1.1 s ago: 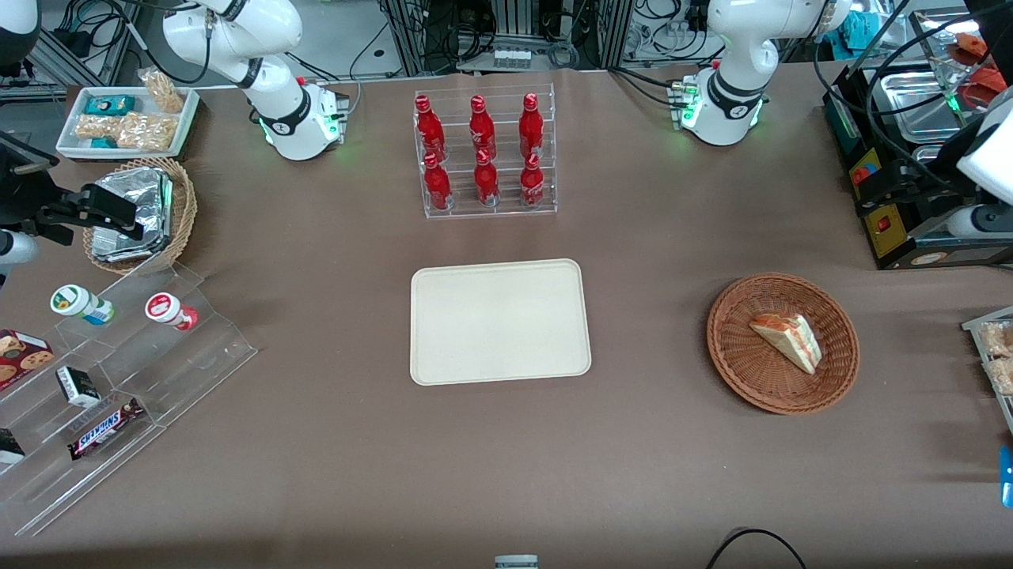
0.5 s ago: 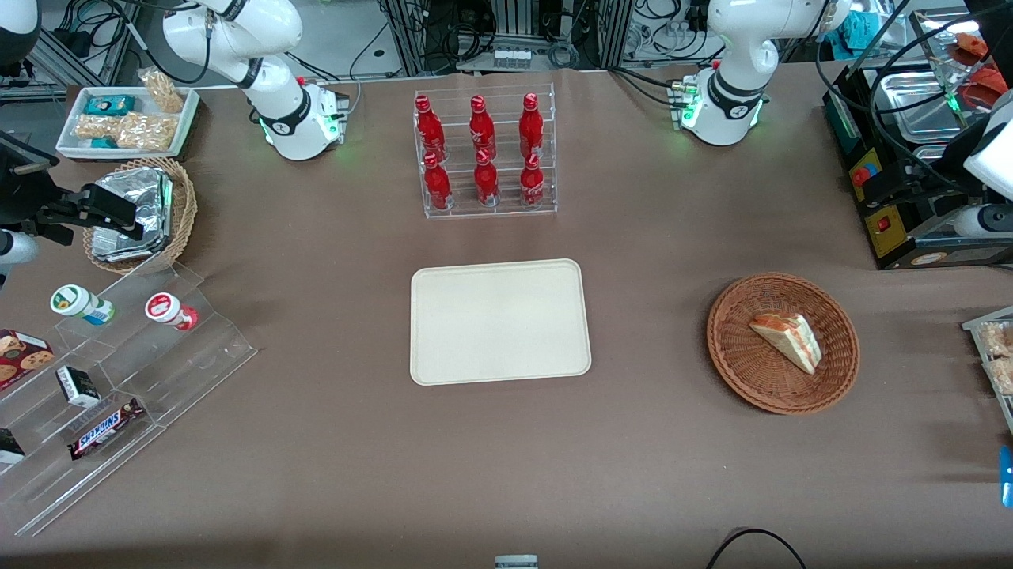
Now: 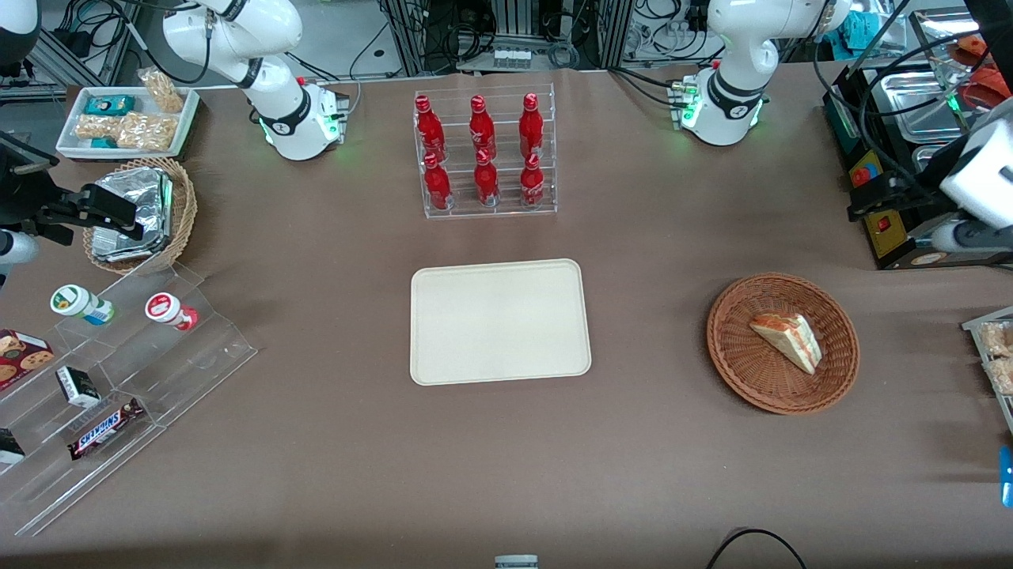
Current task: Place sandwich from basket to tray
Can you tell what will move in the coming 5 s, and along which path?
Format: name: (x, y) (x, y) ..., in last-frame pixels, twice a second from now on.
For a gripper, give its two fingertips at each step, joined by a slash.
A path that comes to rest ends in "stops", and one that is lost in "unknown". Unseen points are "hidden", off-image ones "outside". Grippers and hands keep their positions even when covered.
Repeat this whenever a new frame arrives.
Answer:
triangular sandwich: (790, 338) (790, 338) (790, 338) (790, 338) (790, 337) (775, 334) (695, 337) (566, 338) (506, 324) (494, 315) (494, 315)
gripper: (853, 215)/(919, 214) (817, 276)/(872, 273) (800, 310)/(844, 296) (795, 343)/(817, 309) (774, 344)/(791, 314) (779, 319)/(785, 311) (685, 316)/(692, 314) (557, 313)/(564, 311) (498, 302)/(504, 301) (491, 294)/(497, 293) (476, 301)/(508, 294)

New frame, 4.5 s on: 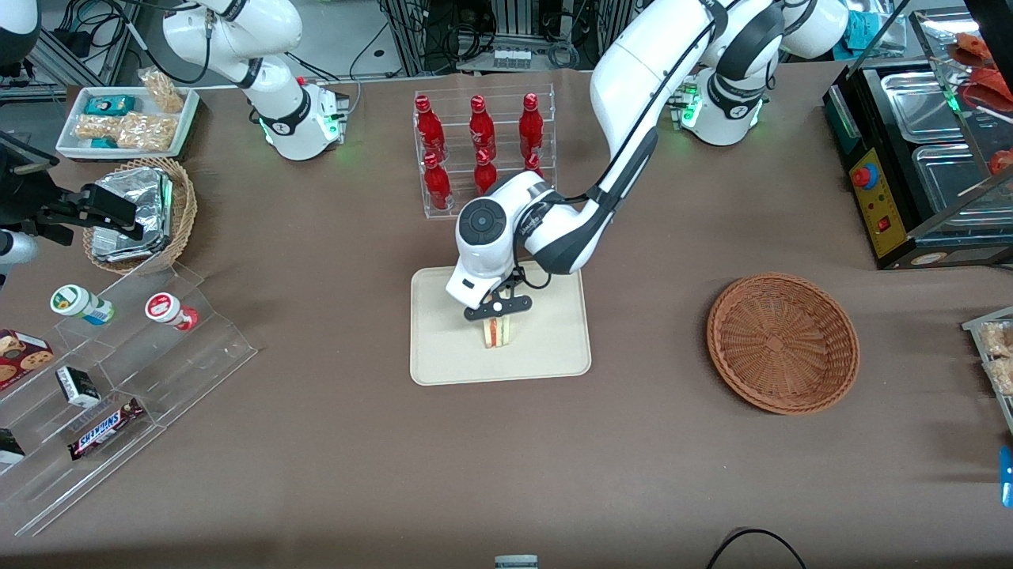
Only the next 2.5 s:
gripper: (490, 294)/(498, 293) (474, 300)/(509, 293) (519, 288)/(564, 270) (625, 294)/(674, 281) (725, 262)/(781, 262) (790, 234)/(851, 239)

